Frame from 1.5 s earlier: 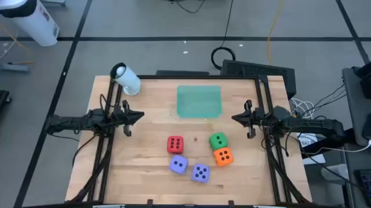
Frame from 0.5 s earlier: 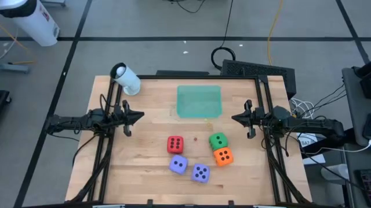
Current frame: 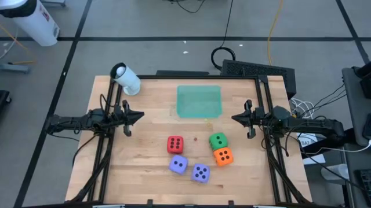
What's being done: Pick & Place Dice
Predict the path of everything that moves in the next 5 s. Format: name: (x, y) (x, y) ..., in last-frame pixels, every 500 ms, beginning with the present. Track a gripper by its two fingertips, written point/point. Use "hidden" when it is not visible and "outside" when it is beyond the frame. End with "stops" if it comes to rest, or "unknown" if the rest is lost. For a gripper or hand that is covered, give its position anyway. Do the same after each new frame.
robot's right gripper: (231, 119)/(231, 119) (231, 119)/(231, 119) (231, 119)/(231, 119) (231, 119)/(231, 119) (231, 119)/(231, 119) (231, 119)/(231, 119) (231, 119)/(231, 119) (231, 119)/(231, 119) (231, 118)/(231, 118) (232, 117)/(232, 117) (238, 113)/(238, 113)

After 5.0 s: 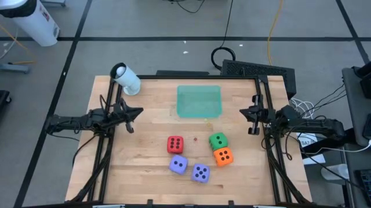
robot's right gripper: (238, 113)/(238, 113) (236, 111)/(236, 111) (211, 110)/(212, 107) (215, 133)/(218, 126) (231, 148)/(234, 145) (224, 152)/(231, 146) (218, 156)/(231, 146) (218, 159)/(230, 151) (225, 160)/(235, 150) (228, 163)/(234, 150) (225, 163)/(232, 151)

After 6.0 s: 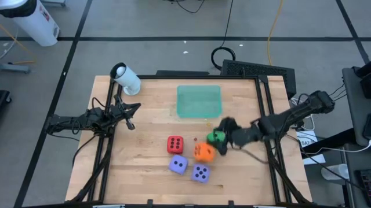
orange die: (204, 153) (200, 129) stops
green die: (216, 139) (216, 140) (216, 140) (216, 140) (216, 140) (216, 138) (212, 129) (209, 119) hidden (213, 106) (212, 106)
robot's right gripper: (207, 141)/(213, 129) (209, 145)/(213, 130) (210, 148)/(209, 132) (216, 145)/(214, 129) (218, 146)/(215, 131) (218, 146)/(215, 131) (217, 149)/(215, 134) (212, 134)/(212, 119) (211, 107)/(213, 94) (211, 111)/(211, 97) (213, 107)/(215, 93)

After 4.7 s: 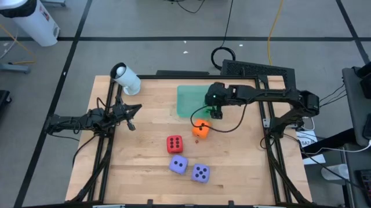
orange die: (201, 128) (201, 128) (201, 128) (201, 129) (201, 129) (201, 129) (201, 132) (200, 135) (200, 131) (194, 123) (193, 101)
robot's right gripper: (210, 109)/(211, 94) (204, 107)/(206, 92) (195, 134)/(193, 118) (198, 149)/(199, 132) (197, 135)/(202, 120) (199, 127)/(206, 114) (199, 132)/(204, 119) (202, 138)/(205, 124) (199, 131)/(202, 120) (197, 129)/(200, 119) (191, 101)/(196, 90)

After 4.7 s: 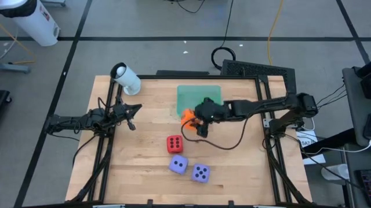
orange die: (190, 119) (194, 88) (189, 97) (187, 102) hidden (189, 106) (189, 106) (189, 106) (186, 109) (186, 111) (187, 113)
robot's left gripper: (142, 105)/(142, 106) (142, 105)/(142, 106) (142, 105)/(142, 106) (142, 105)/(142, 106) (142, 105)/(142, 106) (142, 105)/(142, 106) (148, 109)/(148, 110) (150, 107)/(150, 108) stops
robot's right gripper: (191, 123)/(194, 112) (193, 93)/(199, 83) (187, 101)/(190, 91) (186, 108)/(186, 97) (187, 111)/(186, 98) (183, 106)/(185, 92) (190, 96)/(190, 95) (198, 95)/(198, 95) (189, 101)/(189, 100) (198, 99)/(198, 99) (198, 105)/(198, 105)

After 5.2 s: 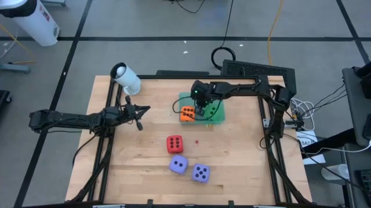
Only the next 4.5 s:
robot's left gripper: (150, 107)/(150, 108) (150, 106)/(150, 107) (152, 110)/(152, 111) (151, 101)/(151, 102) (157, 113)/(157, 113) (150, 117)/(150, 117) (154, 113)/(154, 114) (156, 114)/(156, 115) (158, 115)/(158, 116) (159, 116)/(159, 117)
robot's right gripper: (197, 102)/(197, 102) (195, 92)/(195, 92) (209, 92)/(209, 92) (211, 100)/(211, 100) (211, 117)/(211, 117) (221, 122)/(221, 122) (215, 130)/(215, 130) (209, 140)/(209, 135) (207, 167)/(204, 149) (200, 174)/(202, 156)

